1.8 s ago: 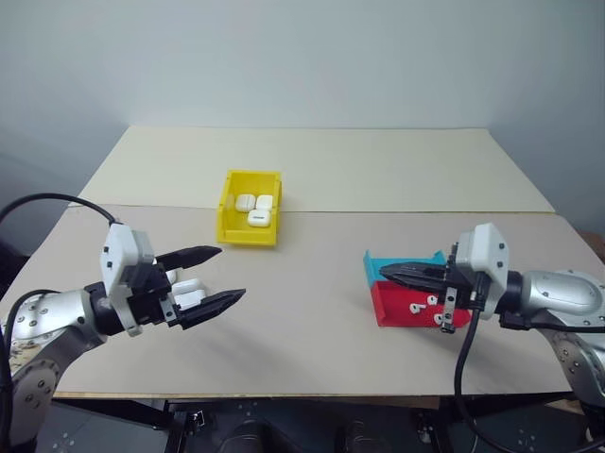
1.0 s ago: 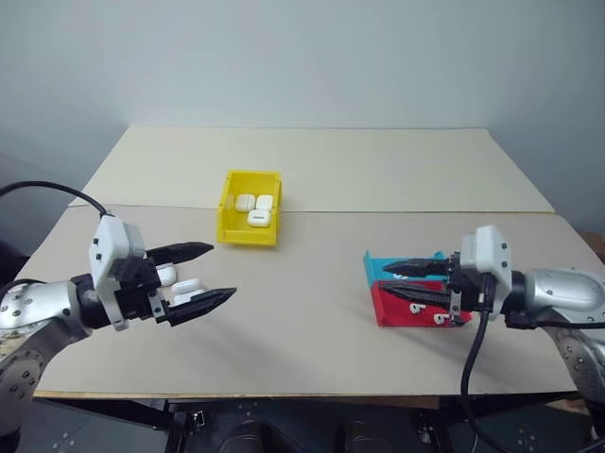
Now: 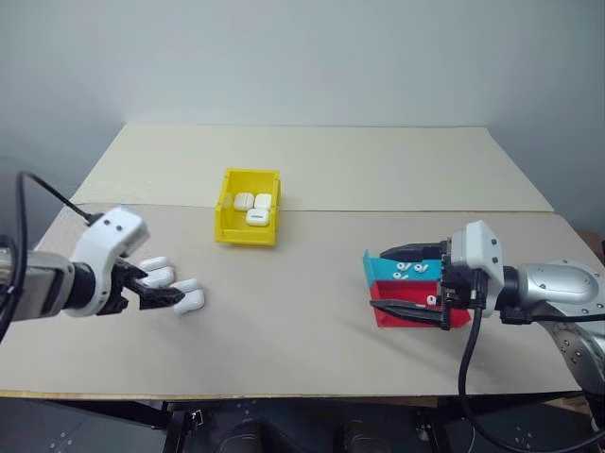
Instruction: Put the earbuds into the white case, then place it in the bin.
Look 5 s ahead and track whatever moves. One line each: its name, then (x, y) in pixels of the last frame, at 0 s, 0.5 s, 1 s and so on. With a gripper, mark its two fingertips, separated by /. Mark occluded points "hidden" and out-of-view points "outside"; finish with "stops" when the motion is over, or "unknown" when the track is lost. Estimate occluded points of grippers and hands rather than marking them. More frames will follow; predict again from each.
white earbud case: (158, 272) (158, 272) (164, 269) (171, 266) (187, 269) (187, 275) (182, 277) stops
white earbud case: (188, 294) (188, 294) (193, 292) (198, 290) (202, 289) (196, 293) (192, 294) (192, 294) (193, 294) (202, 293) (213, 293)
white earbud case with dark label: (259, 218) (259, 218) (264, 217) (269, 216) (272, 216) (266, 217) (262, 218) stops
left gripper: (148, 275)/(184, 295) (102, 295)/(109, 298) (127, 279)/(132, 282) (151, 263)/(156, 266) (181, 254)/(186, 258) (170, 246)/(178, 260) (151, 264)/(161, 292) (159, 294)/(163, 312) (171, 304)/(173, 310) (183, 297)/(186, 302) (192, 295)/(195, 300)
right gripper: (379, 255)/(370, 302) (373, 268)/(363, 316) (370, 268)/(357, 316) (367, 269)/(352, 316) stops

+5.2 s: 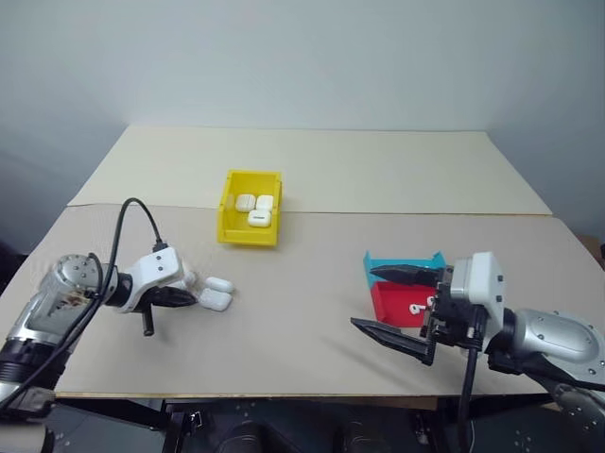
white earbud case: (181, 277) (183, 277) (183, 276) (183, 275) (190, 273) (255, 262) (321, 252) (339, 254) (339, 255) (343, 250) (354, 242)
white earbud: (417, 309) (420, 310) (420, 310) (420, 310) (415, 309) (417, 309) (418, 309) (419, 310) (419, 310) (414, 271) (398, 213)
left gripper: (194, 296)/(198, 301) (153, 271)/(160, 297) (163, 267)/(171, 294) (174, 264)/(182, 291) (188, 262)/(195, 293) (259, 251)/(265, 286) (330, 239)/(336, 279) (350, 240)/(355, 283) (351, 240)/(357, 284) (354, 236)/(360, 279) (364, 229)/(370, 271)
right gripper: (369, 271)/(350, 319) (367, 273)/(350, 322) (366, 274)/(348, 323) (365, 276)/(347, 324) (369, 276)/(352, 324) (387, 271)/(381, 318) (406, 267)/(410, 312) (416, 286)/(417, 314) (416, 301)/(417, 315) (409, 266)/(409, 274) (396, 207)/(392, 216)

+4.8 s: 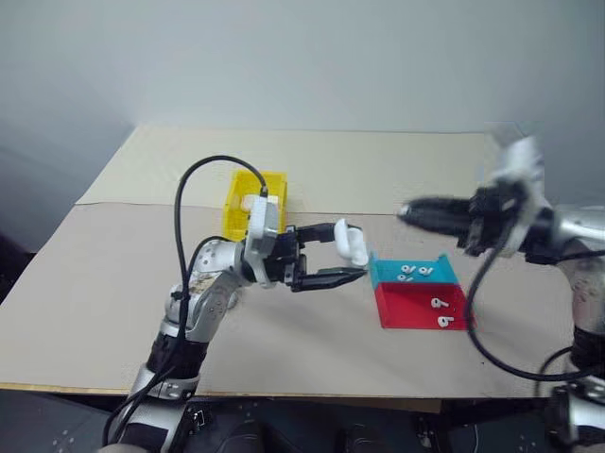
white earbud case: (351, 243) (359, 242) (368, 241) (354, 238) (336, 234) (333, 240) (331, 245) (328, 247) (326, 247) (332, 243) (345, 233)
white earbud: (405, 211) (389, 215) (372, 219) (357, 224) (340, 226) (337, 232) (335, 236) (332, 237) (329, 238) (337, 235) (351, 225)
white earbud: (408, 269) (407, 269) (406, 268) (405, 268) (404, 267) (401, 266) (400, 266) hidden hidden (383, 203) (374, 204)
left gripper: (361, 229)/(367, 272) (368, 228)/(376, 271) (374, 226)/(385, 270) (361, 224)/(371, 266) (343, 220)/(353, 260) (340, 225)/(351, 266) (339, 230)/(351, 270) (337, 231)/(348, 271) (334, 232)/(346, 273) (340, 229)/(351, 270) (353, 219)/(362, 260)
right gripper: (402, 207)/(398, 215) (388, 209)/(382, 218) (374, 210)/(366, 221) (384, 200)/(367, 222) (403, 180)/(377, 213) (403, 232)/(401, 252) (398, 258)/(406, 270) (396, 263)/(402, 272) (397, 265)/(401, 271) (386, 211)/(384, 221) (378, 196)/(368, 208)

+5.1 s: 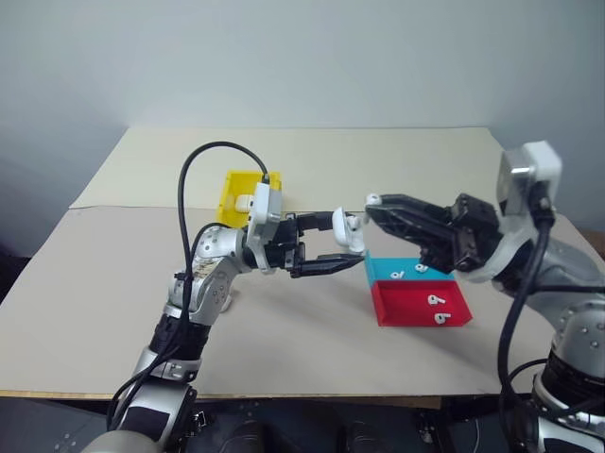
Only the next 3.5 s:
white earbud case: (348, 230) (347, 230) (347, 230) (354, 236) (343, 227) (278, 190) (255, 204) (247, 214)
white earbud: (372, 204) (363, 221) (354, 238) (358, 244) hidden hidden hidden hidden
left gripper: (356, 217)/(365, 258) (355, 217)/(364, 257) (354, 217)/(363, 256) (360, 223)/(368, 259) (345, 213)/(357, 247) (271, 184)/(292, 201) (236, 196)/(266, 203) (192, 199)/(224, 232)
right gripper: (376, 196)/(365, 208) (373, 212)/(363, 232) (371, 227)/(360, 256) (329, 231)/(326, 240) (352, 223)/(351, 227) (361, 224)/(359, 227) (371, 244)/(369, 247) (391, 259)/(389, 261)

